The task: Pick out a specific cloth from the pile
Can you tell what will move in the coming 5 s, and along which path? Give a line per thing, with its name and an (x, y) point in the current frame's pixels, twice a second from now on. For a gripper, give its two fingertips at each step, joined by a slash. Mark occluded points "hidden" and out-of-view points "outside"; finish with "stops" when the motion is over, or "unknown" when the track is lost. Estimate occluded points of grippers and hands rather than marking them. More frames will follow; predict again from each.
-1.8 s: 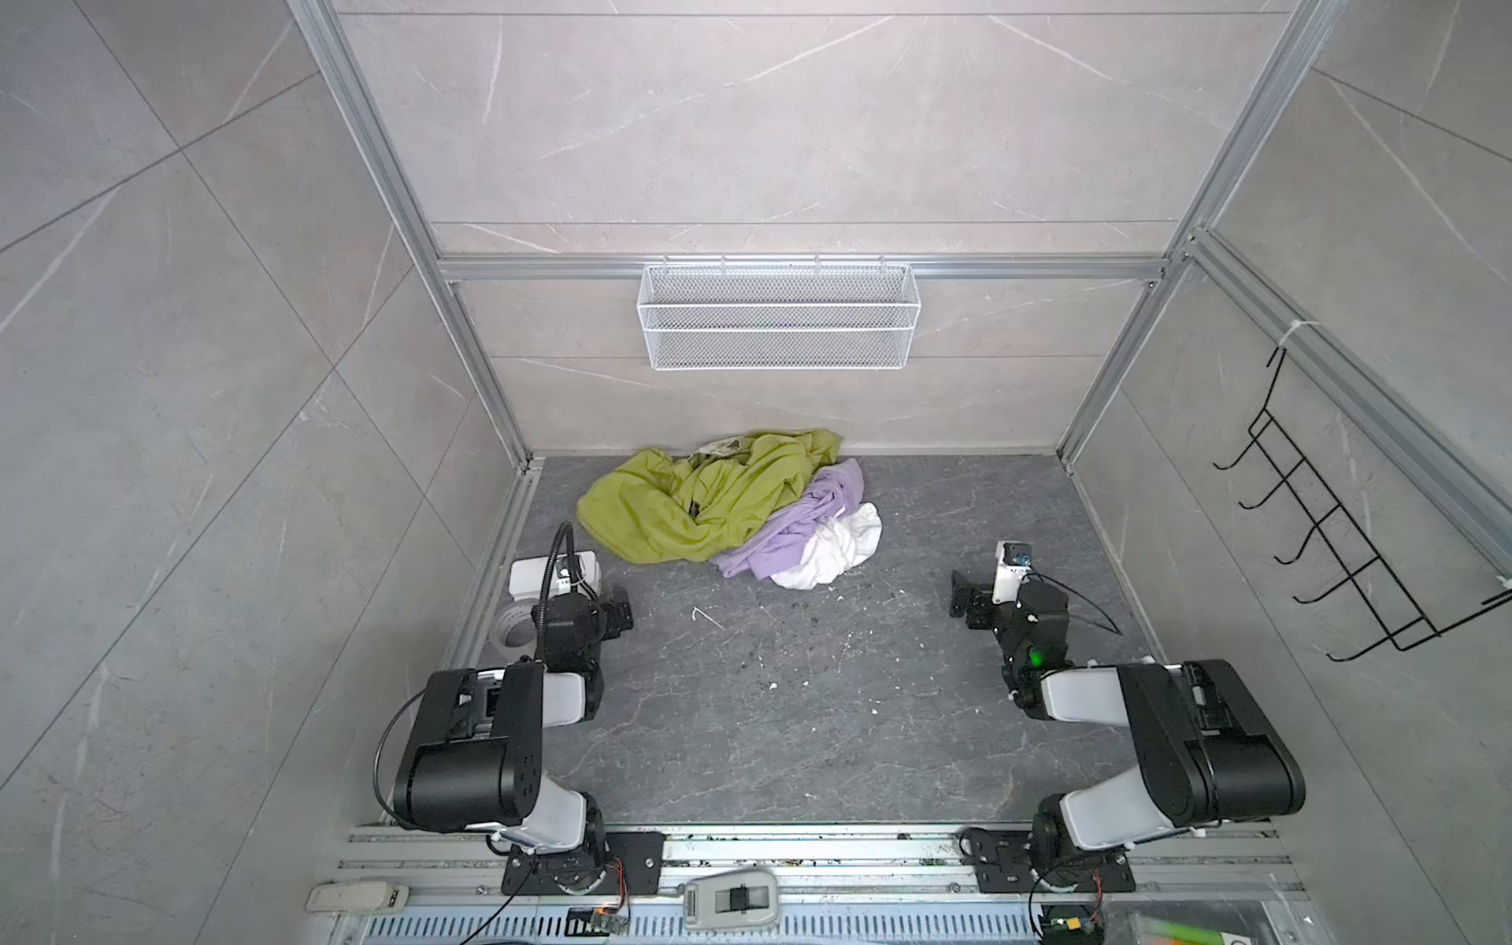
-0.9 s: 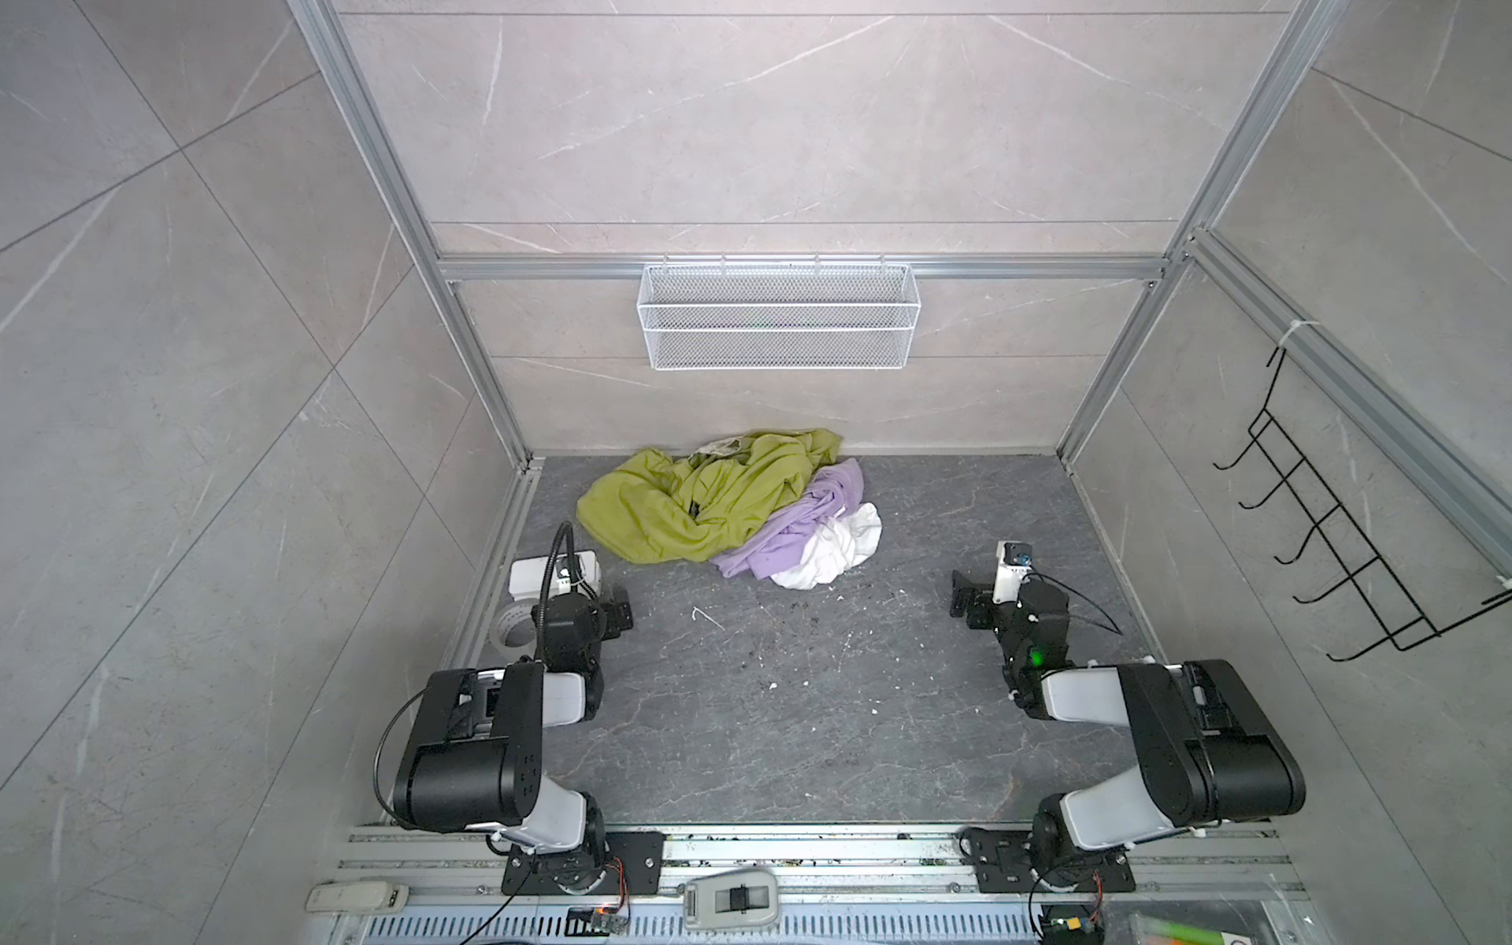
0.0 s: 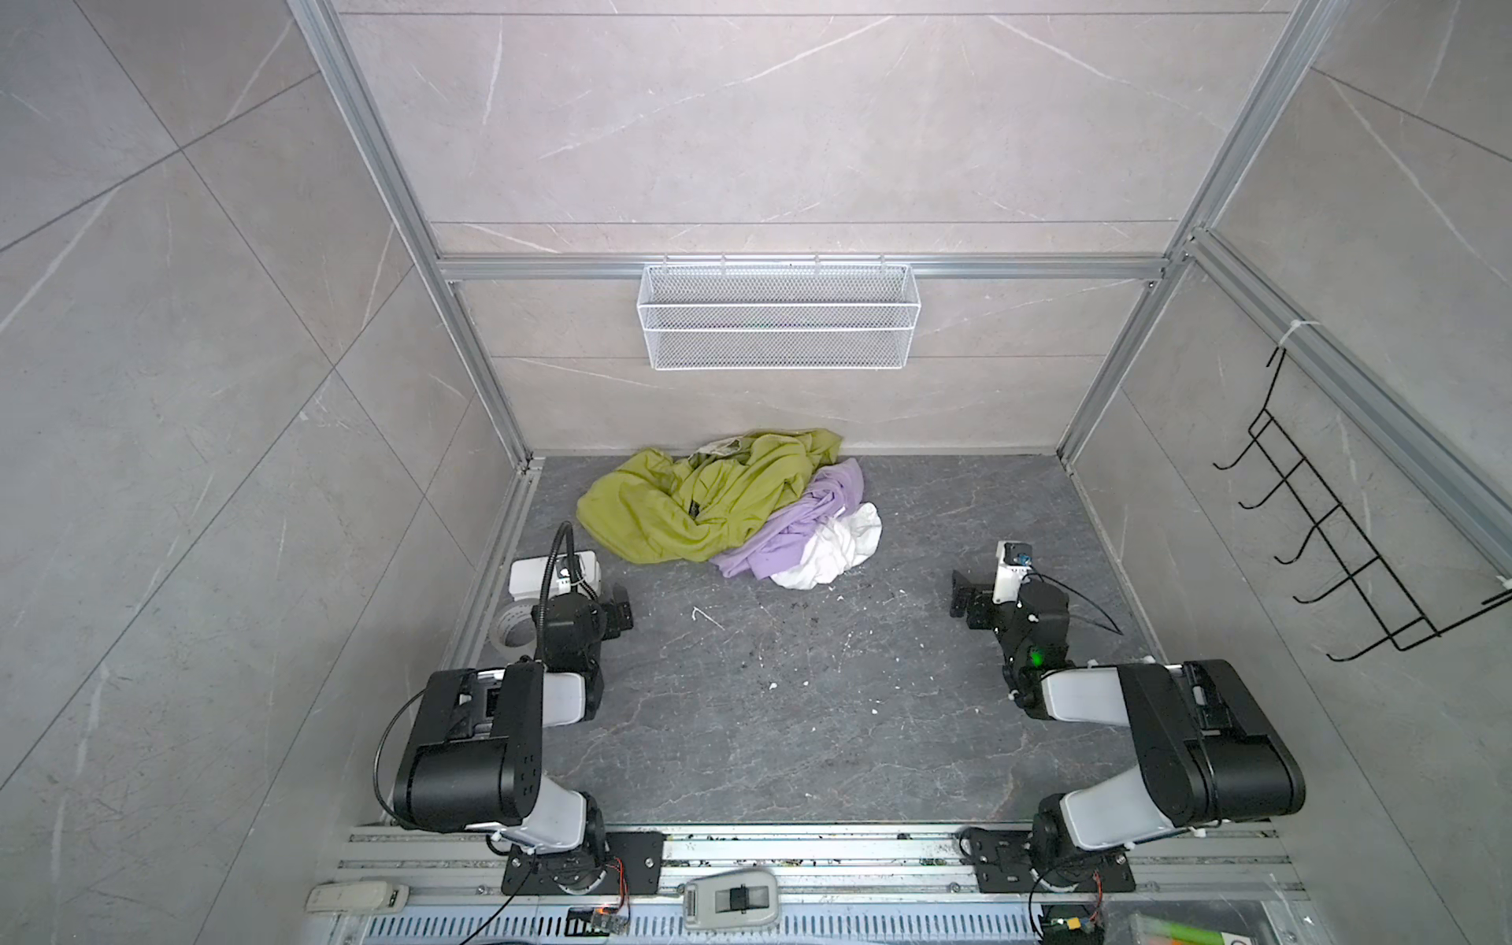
robot's left gripper: (558, 596)/(615, 585) (558, 596)/(615, 585) (596, 527)/(653, 518) (691, 521)/(737, 522) (747, 546)/(783, 555) (742, 557)/(774, 567) (716, 588)/(746, 586) (715, 575)/(737, 560) (719, 577)/(739, 562) (722, 580)/(741, 564) (725, 567)/(738, 556)
robot's right gripper: (955, 574)/(1011, 575) (952, 578)/(1009, 579) (954, 505)/(1010, 515) (870, 501)/(915, 510) (843, 502)/(886, 510) stops

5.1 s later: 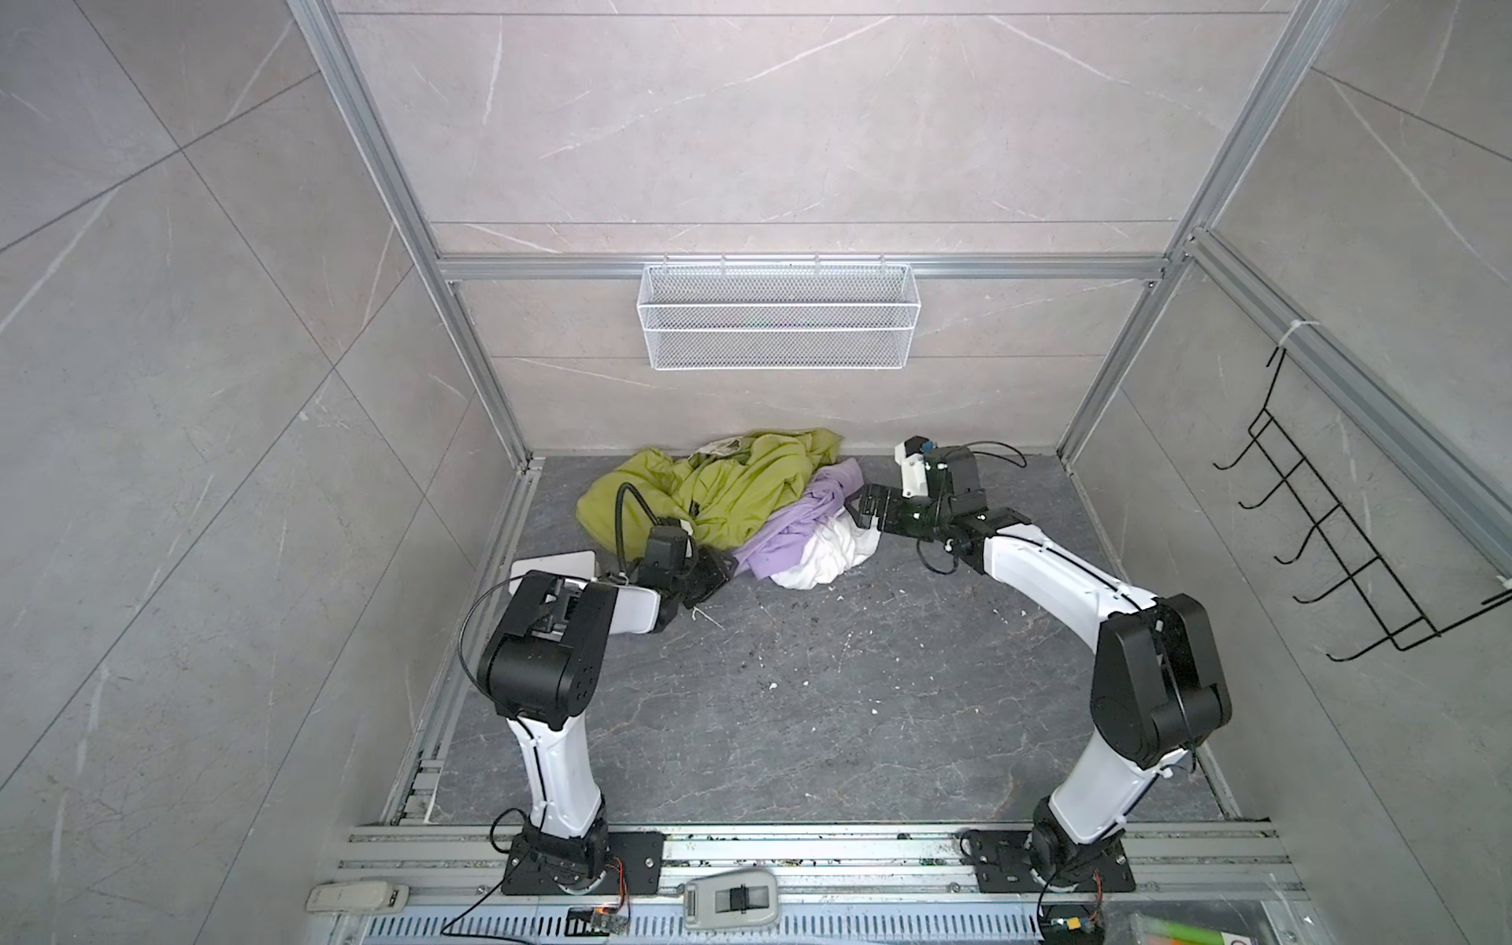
robot's left gripper: (727, 567)/(738, 558) (731, 564)/(740, 557) (735, 578)/(760, 567) (740, 570)/(760, 563) (739, 570)/(758, 563) (739, 570)/(758, 564) (739, 570)/(758, 563) (739, 570)/(758, 564) (746, 564)/(754, 562) (754, 563)/(754, 563) (754, 552)/(754, 552)
robot's right gripper: (846, 503)/(891, 511) (847, 502)/(892, 510) (847, 501)/(892, 509) (847, 502)/(892, 510) (833, 503)/(876, 509) (831, 487)/(857, 491) (817, 479)/(843, 484) (824, 496)/(833, 498) (825, 503)/(827, 504) (824, 499)/(826, 500) (824, 486)/(826, 486)

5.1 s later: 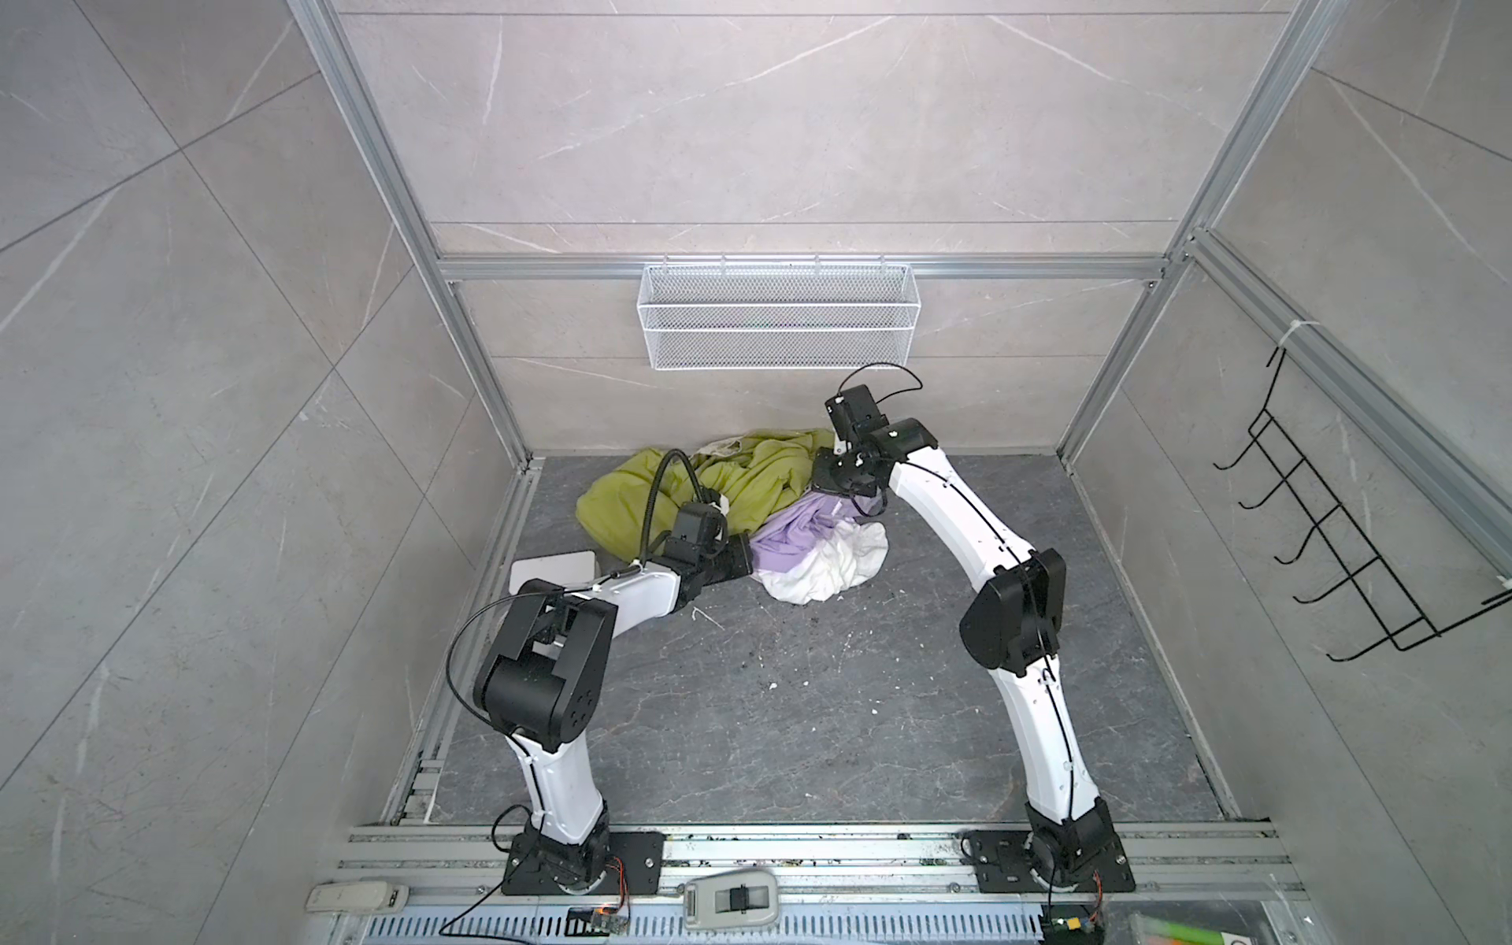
purple cloth: (798, 527) (801, 527) (798, 527) (803, 517) (809, 503) (833, 482) (841, 489) (850, 543) (853, 602) (841, 659) (796, 728)
robot's left gripper: (754, 550)/(754, 550) (753, 535)/(753, 535) (750, 528)/(752, 528) (740, 538)/(756, 537) (735, 529)/(752, 529) (731, 521)/(747, 522) (724, 525)/(744, 525) (713, 530)/(739, 530) (702, 536)/(730, 536) (697, 547)/(726, 545) (696, 548)/(725, 544)
robot's right gripper: (825, 483)/(827, 483) (826, 475)/(828, 476) (827, 465)/(829, 465) (826, 441)/(828, 441) (827, 410)/(830, 411) (843, 385)/(846, 386) (855, 386)/(857, 386) (854, 442)/(856, 442) (860, 514)/(861, 513) (841, 590)/(843, 590) (788, 674)/(789, 672)

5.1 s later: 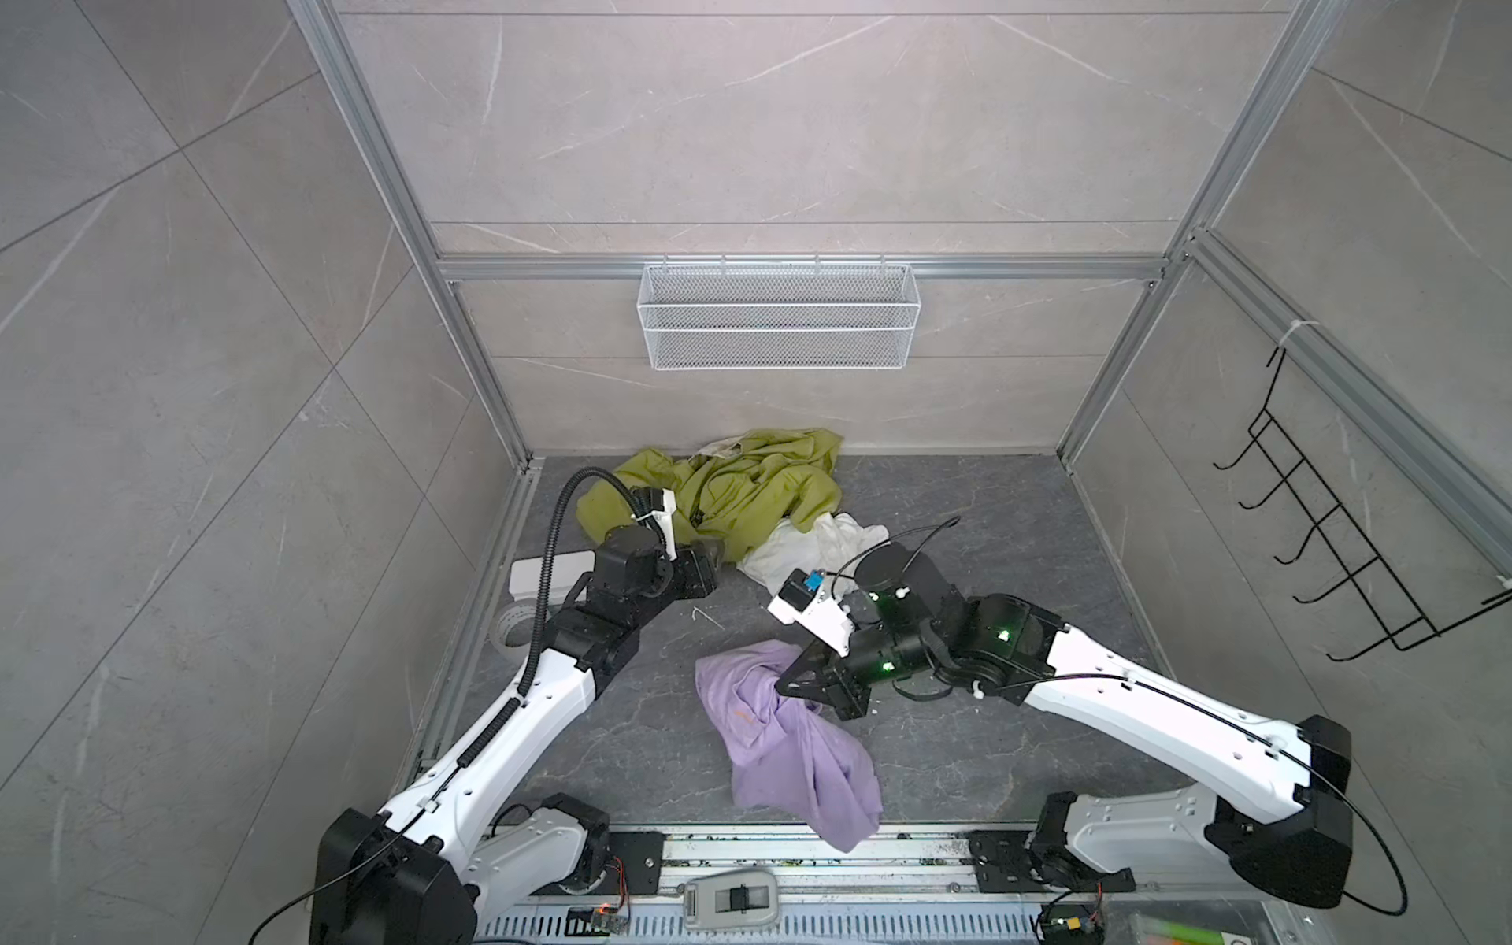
purple cloth: (787, 742) (779, 730) (772, 698) (778, 722) (780, 742) stops
robot's left gripper: (694, 547)/(723, 544) (688, 553)/(718, 550) (686, 552)/(715, 548) (684, 551)/(714, 547) (684, 551)/(714, 547) (684, 552)/(714, 548) (685, 554)/(715, 550) (692, 596)/(722, 593) (711, 676)/(758, 668) (740, 754)/(787, 754) (763, 761)/(807, 765)
robot's right gripper: (778, 688)/(779, 685) (762, 681)/(763, 678) (760, 643)/(761, 640) (765, 674)/(766, 671) (766, 696)/(767, 693) (767, 692)/(768, 689) (763, 684)/(771, 669) (781, 648)/(803, 617) (812, 626)/(861, 589) (842, 615)/(895, 587) (850, 613)/(904, 586)

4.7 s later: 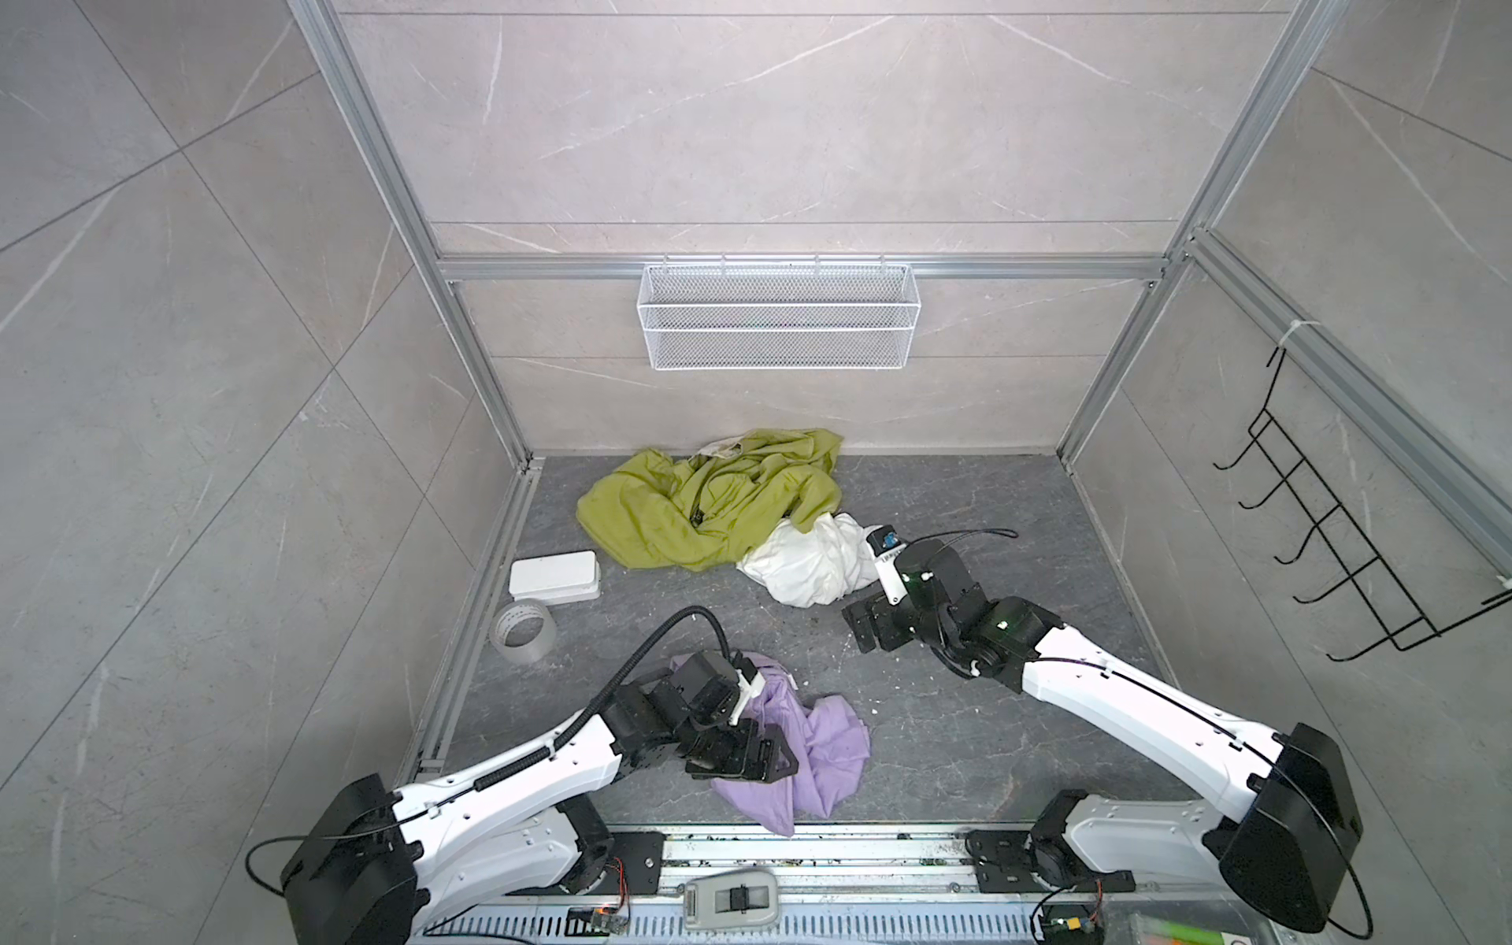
robot's left gripper: (750, 767)/(796, 769) (770, 759)/(813, 762) (778, 752)/(819, 756) (784, 747)/(824, 751) (786, 742)/(826, 747) (780, 727)/(821, 735) (742, 698)/(792, 710) (667, 645)/(724, 652) (616, 613)/(672, 618) (598, 594)/(651, 594) (596, 593)/(646, 592)
robot's right gripper: (845, 613)/(899, 586) (850, 612)/(905, 586) (850, 611)/(905, 587) (849, 612)/(905, 587) (849, 611)/(905, 587) (856, 599)/(913, 576) (879, 577)/(943, 561) (929, 561)/(996, 555) (953, 573)/(1019, 571) (955, 591)/(1019, 594) (948, 586)/(1011, 586)

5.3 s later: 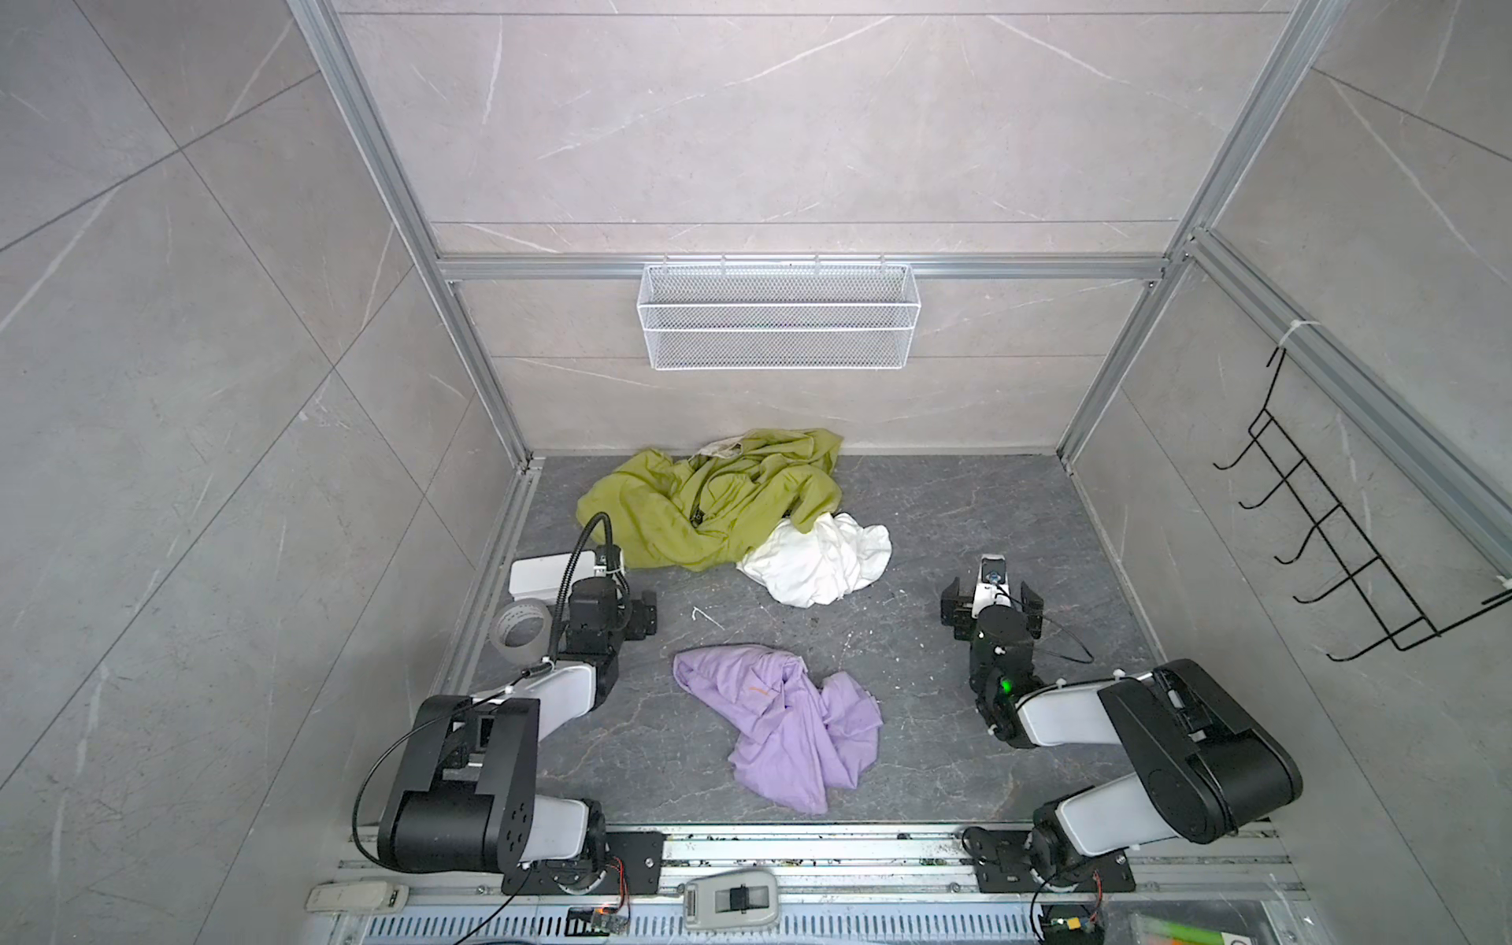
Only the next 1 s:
robot's left gripper: (599, 592)/(648, 591) (600, 581)/(650, 583) (568, 597)/(623, 590)

